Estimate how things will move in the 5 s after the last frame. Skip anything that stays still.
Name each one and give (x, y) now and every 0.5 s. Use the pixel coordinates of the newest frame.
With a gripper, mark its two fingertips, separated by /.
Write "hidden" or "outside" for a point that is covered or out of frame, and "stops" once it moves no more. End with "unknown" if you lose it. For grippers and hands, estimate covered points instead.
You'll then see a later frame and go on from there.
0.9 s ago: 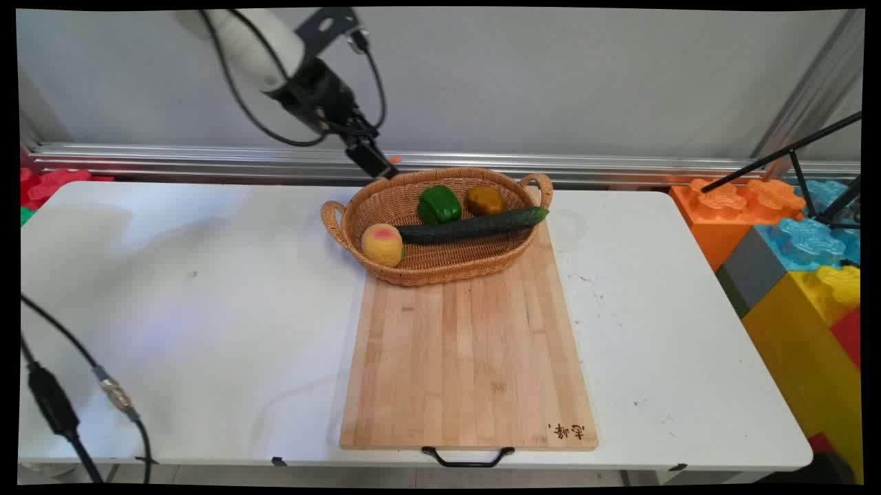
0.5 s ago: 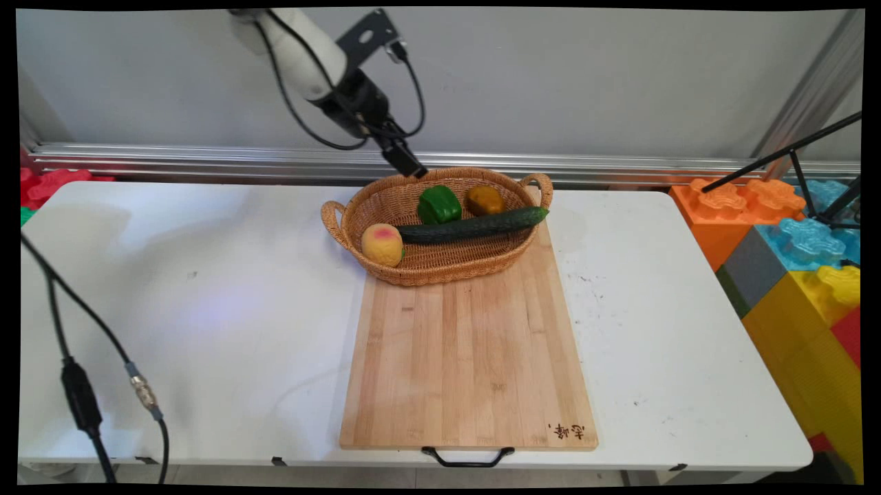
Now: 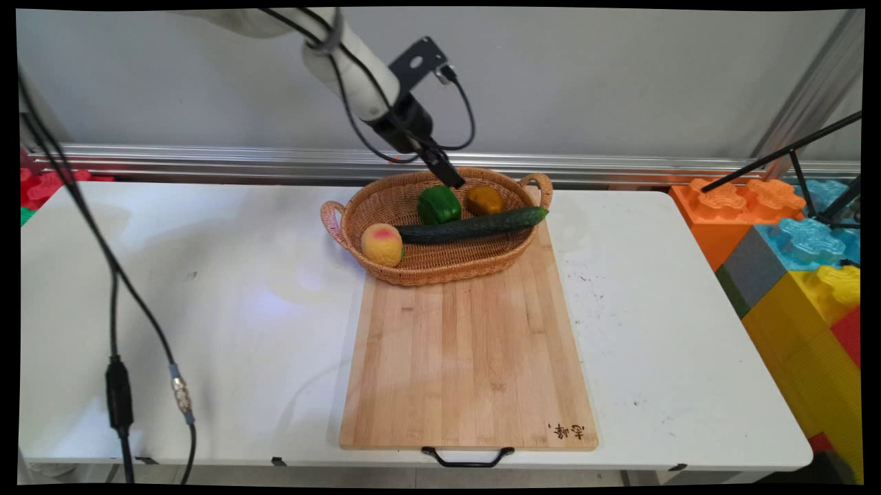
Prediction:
yellow-brown fruit: (483, 201) (483, 201) (483, 201) (483, 201) (484, 201) (485, 203) (484, 202) (487, 196) (489, 168) (494, 181) (502, 234)
black two-finger gripper: (456, 187)/(463, 180) (482, 197)/(489, 190) (482, 206)/(491, 199) (476, 212)/(485, 198) (473, 219)/(482, 195) (474, 222)/(484, 195) (473, 219)/(484, 193) (472, 212)/(487, 185) (475, 184)/(491, 157) (478, 200)/(493, 167) (483, 257)/(500, 218)

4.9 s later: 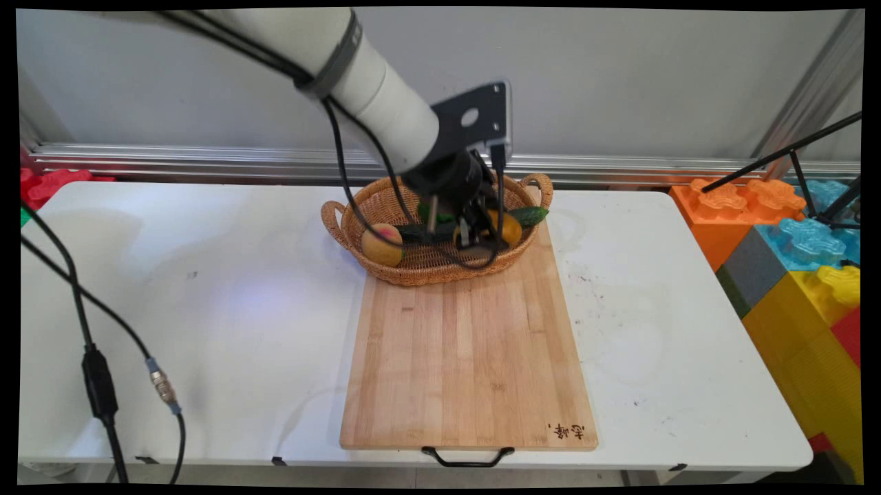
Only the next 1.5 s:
yellow-brown fruit: (500, 228) (515, 270) (508, 290) (504, 302)
black two-finger gripper: (480, 252)/(498, 212) (500, 292)/(510, 256) (496, 312)/(503, 277) (494, 332)/(501, 281)

